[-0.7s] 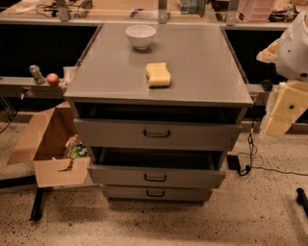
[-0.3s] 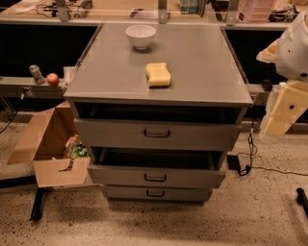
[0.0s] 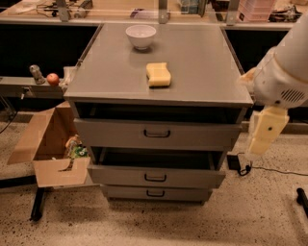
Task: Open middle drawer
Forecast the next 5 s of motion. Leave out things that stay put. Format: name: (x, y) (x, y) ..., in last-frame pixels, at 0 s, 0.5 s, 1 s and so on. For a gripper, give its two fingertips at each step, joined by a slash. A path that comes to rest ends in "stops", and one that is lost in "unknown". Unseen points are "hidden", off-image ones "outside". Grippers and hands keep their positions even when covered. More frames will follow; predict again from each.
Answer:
robot gripper: (238, 80)/(252, 158) (227, 96)/(244, 169) (220, 111)/(239, 180) (214, 130)/(233, 194) (211, 139)/(230, 201) (210, 147)/(226, 207) (204, 159)/(219, 215) (197, 168)/(212, 220) (194, 165)/(208, 216) (190, 163)/(204, 212) (186, 161)/(198, 209)

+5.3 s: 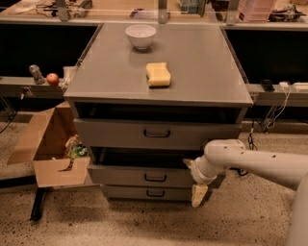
gray drawer with black handle: (156, 162) (156, 163) (156, 163) (156, 169) (156, 175) (155, 179) (155, 179) (155, 179) (155, 180) (155, 185) (155, 187)
robot gripper: (183, 160)/(194, 206) (180, 164)/(191, 207) (179, 167)/(186, 205) (179, 169)/(189, 211) (179, 171)/(193, 216) (179, 173)/(196, 221) (180, 176)/(197, 225) (182, 185)/(194, 222) (185, 194)/(191, 219) (187, 203)/(189, 215) (187, 205)/(191, 219)

